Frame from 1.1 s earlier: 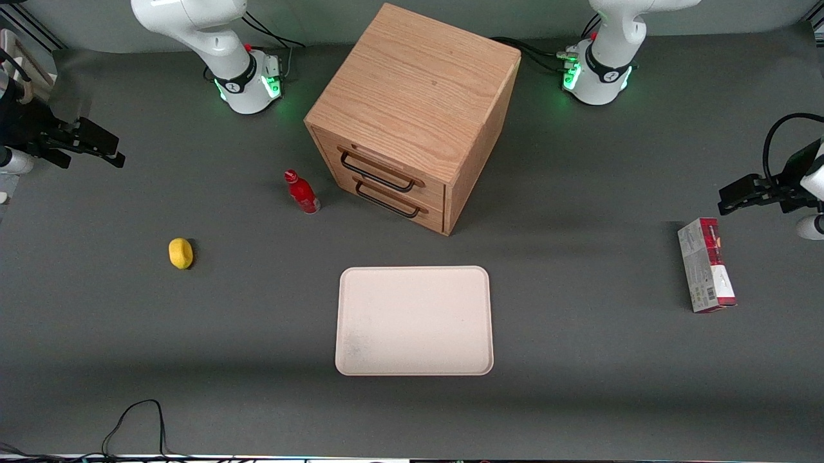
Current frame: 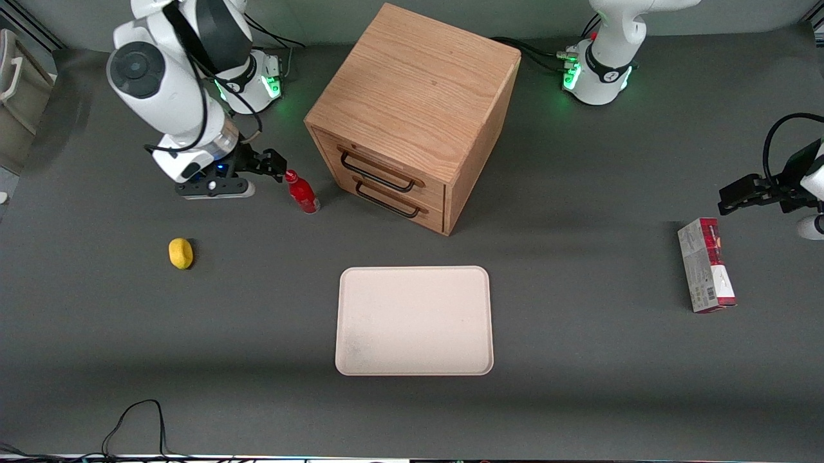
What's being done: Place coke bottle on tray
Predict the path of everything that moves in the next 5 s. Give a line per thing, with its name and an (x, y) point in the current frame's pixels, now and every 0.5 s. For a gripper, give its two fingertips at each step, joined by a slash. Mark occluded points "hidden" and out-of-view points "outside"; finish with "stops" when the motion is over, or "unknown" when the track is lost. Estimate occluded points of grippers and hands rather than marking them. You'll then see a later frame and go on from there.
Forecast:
red coke bottle: (301, 192) (301, 192) (301, 192) (302, 192) (301, 195) (286, 209) (257, 243) (259, 285) (300, 323) (339, 342) (351, 341)
gripper: (237, 180)/(279, 178) (261, 184)/(297, 183) (268, 185)/(303, 183) (280, 185)/(314, 183) (290, 183)/(303, 183) (274, 195)/(288, 195) (235, 232)/(250, 234) (216, 269)/(232, 271) (285, 320)/(302, 322) (323, 334)/(339, 334) (337, 334)/(353, 333)

